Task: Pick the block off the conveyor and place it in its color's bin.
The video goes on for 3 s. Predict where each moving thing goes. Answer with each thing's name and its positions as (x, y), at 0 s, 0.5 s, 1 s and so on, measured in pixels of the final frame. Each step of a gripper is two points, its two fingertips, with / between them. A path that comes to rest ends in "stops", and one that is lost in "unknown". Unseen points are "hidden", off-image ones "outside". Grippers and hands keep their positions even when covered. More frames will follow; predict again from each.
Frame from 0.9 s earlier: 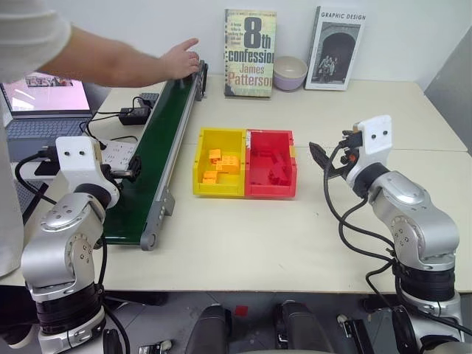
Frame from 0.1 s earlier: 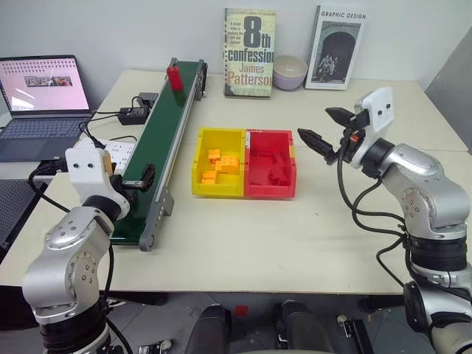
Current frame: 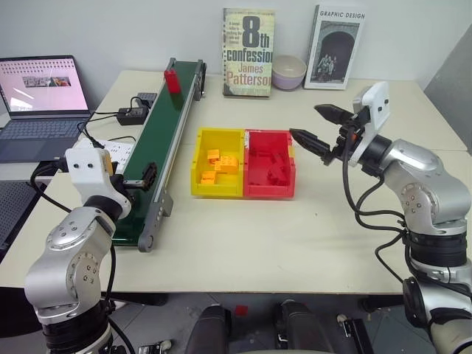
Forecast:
red block: (172, 81) (166, 96) (158, 115) (149, 135) (141, 159) (142, 166) (186, 125)
left gripper: (153, 163)/(111, 161) (153, 160)/(113, 158) (158, 160)/(118, 157) (165, 160)/(125, 158) (160, 161)/(127, 160) (156, 158)/(135, 158) (206, 125)/(182, 122)
right gripper: (289, 130)/(314, 107) (268, 144)/(285, 112) (262, 160)/(273, 124) (261, 182)/(267, 141) (254, 176)/(260, 133) (257, 164)/(267, 123) (285, 150)/(309, 117)

